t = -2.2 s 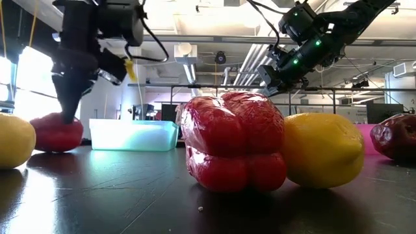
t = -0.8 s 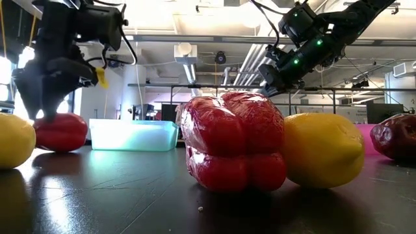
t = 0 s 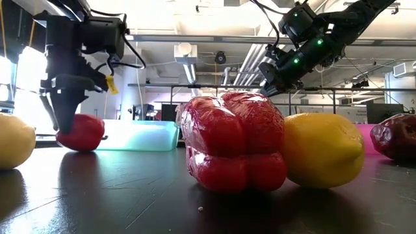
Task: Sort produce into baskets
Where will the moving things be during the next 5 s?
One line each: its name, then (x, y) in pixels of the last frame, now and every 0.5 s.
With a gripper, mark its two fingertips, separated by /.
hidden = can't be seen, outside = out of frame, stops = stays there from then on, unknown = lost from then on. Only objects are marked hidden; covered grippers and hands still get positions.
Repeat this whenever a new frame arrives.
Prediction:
smooth red bell pepper: (81, 133) (102, 112) (124, 92) (135, 112) (139, 119) hidden hidden hidden hidden hidden hidden
robot's left gripper: (57, 130)/(63, 132) (51, 127)/(54, 126) (103, 88)/(109, 84) (118, 114)/(126, 113) (121, 122)/(127, 121) (117, 124)/(124, 125) (149, 100)/(151, 100) (174, 70)/(175, 70) (171, 74)/(171, 74) stops
robot's right gripper: (258, 98)/(258, 98) (257, 98)/(257, 98) (256, 98)/(256, 98) (256, 98)/(256, 98) (256, 98)/(256, 98) (256, 98)/(256, 98) (249, 87)/(249, 87) (265, 70)/(265, 70) (329, 88)/(332, 90) (378, 101)/(414, 96) (379, 117)/(414, 106)

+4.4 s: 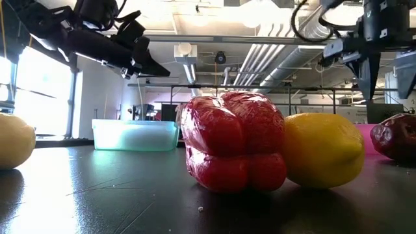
dark red apple: (398, 137) (398, 137) (398, 137) (396, 137) (393, 137) (391, 136) (391, 136) (391, 136) (385, 136) (371, 136) (357, 136)
robot's right gripper: (371, 101)/(404, 98) (377, 113)/(412, 104) (376, 127)/(409, 115) (392, 139)/outside (387, 135)/(406, 120) (366, 112)/(380, 101) (385, 104)/(385, 104) (386, 105)/(394, 99) (399, 133)/(415, 118) (385, 149)/(399, 138) (357, 123)/(360, 120)

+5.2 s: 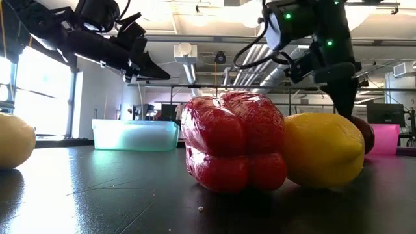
dark red apple: (352, 136) (352, 136) (351, 136) (346, 136) (343, 136) (343, 136) (341, 136) (339, 136) (316, 121) (281, 98) hidden
robot's right gripper: (349, 121)/(349, 119) (356, 104)/(354, 101) (379, 123)/(379, 123) (327, 100)/(327, 101) (338, 98)/(355, 100) (345, 123)/(374, 120) (345, 149)/(372, 146) (341, 150)/(359, 145) (351, 151)/(362, 148) (249, 95)/(260, 102) (240, 122)/(250, 124)

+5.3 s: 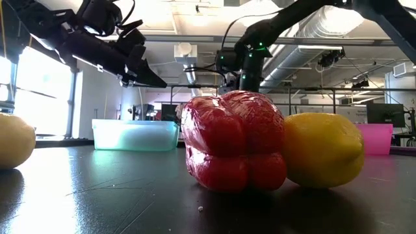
lobed red bell pepper: (233, 142) (233, 142) (233, 142) (233, 142) (233, 142) (233, 142) (233, 142) (226, 131) (218, 121) (199, 110) (172, 99)
yellow lemon: (322, 150) (322, 150) (322, 150) (322, 150) (322, 150) (322, 150) (322, 150) (326, 150) (331, 149) stops
robot's left gripper: (167, 86)/(167, 86) (167, 87)/(167, 87) (166, 89)/(166, 89) (167, 88)/(167, 88) (167, 87)/(167, 87) (167, 87)/(167, 87) (165, 98)/(165, 98) (165, 107)/(165, 107) (164, 107)/(164, 107) (167, 87)/(167, 87) (147, 72)/(147, 72)
robot's right gripper: (237, 127)/(248, 128) (239, 128)/(251, 127) (240, 108)/(240, 108) (267, 99)/(267, 99) (292, 100)/(292, 100) (277, 55)/(265, 74) (263, 26)/(236, 71) (238, 132)/(221, 122) (232, 132)/(217, 132) (188, 86)/(189, 84) (163, 91)/(169, 88)

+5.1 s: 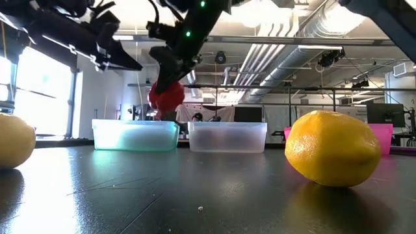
lobed red bell pepper: (166, 96) (161, 114) (160, 120) hidden hidden hidden hidden hidden hidden hidden hidden
robot's left gripper: (143, 69)/(143, 69) (130, 58)/(130, 58) (125, 63)/(125, 63) (125, 62)/(125, 62) (127, 55)/(127, 55) (127, 54)/(127, 54) (120, 59)/(120, 59) (115, 96)/(115, 96) (127, 125)/(127, 125) (132, 122)/(132, 122) (148, 84)/(148, 84)
robot's right gripper: (162, 90)/(168, 87) (157, 108)/(162, 104) (153, 114)/(160, 109) (151, 113)/(160, 108) (136, 122)/(137, 122) (161, 94)/(161, 94) (154, 107)/(154, 107) (196, 86)/(196, 86) (204, 92)/(204, 92) (217, 88)/(217, 88) (264, 54)/(264, 55)

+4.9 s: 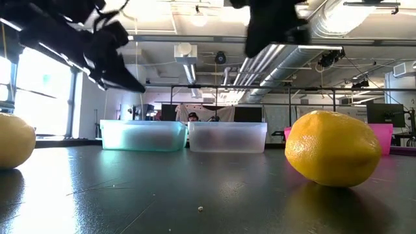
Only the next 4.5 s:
yellow lemon: (333, 149) (333, 149) (333, 149) (318, 140) (302, 96) (306, 91) (312, 121) hidden hidden hidden
robot's left gripper: (144, 92)/(144, 92) (142, 65)/(142, 65) (141, 69)/(141, 69) (142, 69)/(142, 69) (142, 69)/(142, 69) (142, 69)/(142, 69) (142, 71)/(142, 71) (141, 74)/(141, 74) stops
robot's right gripper: (249, 57)/(249, 57) (308, 38)/(337, 64) (304, 102)/(372, 128) (320, 154)/(371, 163) (301, 100)/(315, 103) (305, 90)/(311, 87) (315, 128)/(322, 126) (313, 138)/(325, 135) (308, 115)/(317, 111) (325, 95)/(325, 95)

